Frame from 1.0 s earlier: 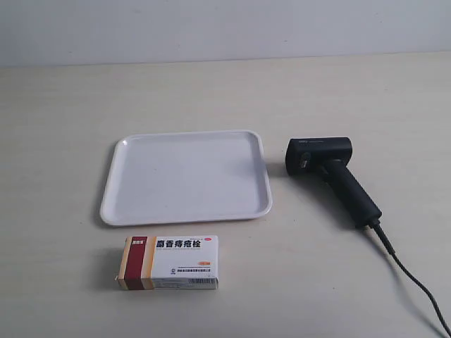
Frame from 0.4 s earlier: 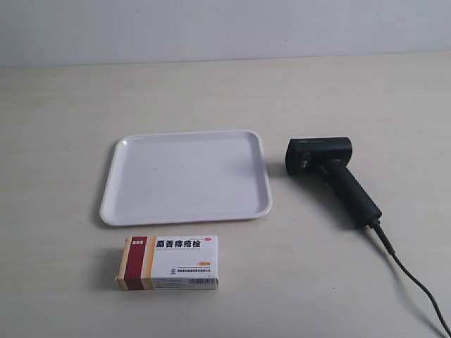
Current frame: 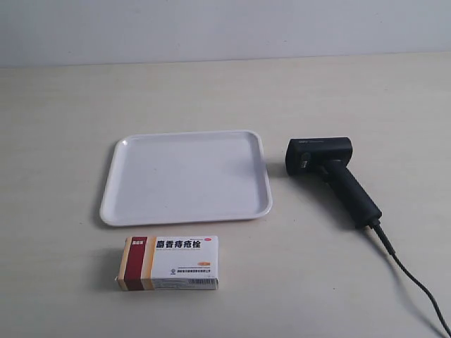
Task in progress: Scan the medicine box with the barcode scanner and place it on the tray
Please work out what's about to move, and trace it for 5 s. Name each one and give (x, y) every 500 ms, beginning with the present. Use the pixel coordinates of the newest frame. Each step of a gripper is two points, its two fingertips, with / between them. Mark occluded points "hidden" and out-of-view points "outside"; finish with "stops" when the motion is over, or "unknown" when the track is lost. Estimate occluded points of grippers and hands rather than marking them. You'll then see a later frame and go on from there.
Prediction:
white and red medicine box: (168, 263) (168, 263) (168, 263) (171, 264) (173, 265) (175, 265) (160, 186) (157, 157) (156, 161) (163, 164) (163, 169)
black barcode scanner: (333, 177) (333, 177) (333, 177) (333, 177) (333, 177) (333, 177) (333, 177) (333, 177) (348, 157) (340, 160) (335, 167)
robot's left gripper: outside (125, 203)/(126, 206) (169, 229)/(176, 295) (184, 237)/(185, 300) (193, 245)/(193, 290) (193, 245)/(191, 288) (180, 144)/(184, 185) (171, 137)/(175, 172) (167, 137)/(172, 172) (173, 148)/(177, 181) (165, 161)/(182, 194)
robot's right gripper: outside outside outside outside outside outside outside (308, 163)/(367, 152) (317, 173)/(349, 158) (329, 151)/(363, 131) (309, 179)/(342, 168)

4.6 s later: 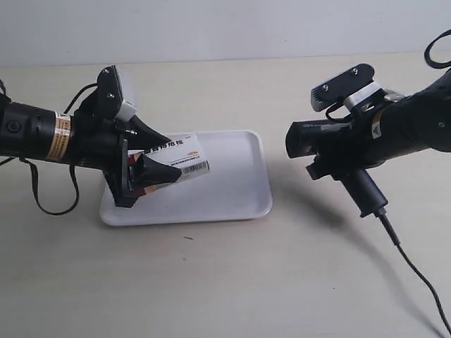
white and red medicine box: (165, 165) (163, 171) (161, 177) stops
black barcode scanner: (337, 163) (335, 169) (332, 174) stops
robot's left gripper: (172, 148)/(180, 177) (165, 155)/(184, 195) (152, 79)/(167, 104) (100, 158)/(102, 160) (83, 280)/(85, 283) outside outside stops
robot's right gripper: (317, 163)/(349, 145) (303, 178)/(346, 165) (370, 51)/(407, 46) outside outside outside outside outside outside outside outside

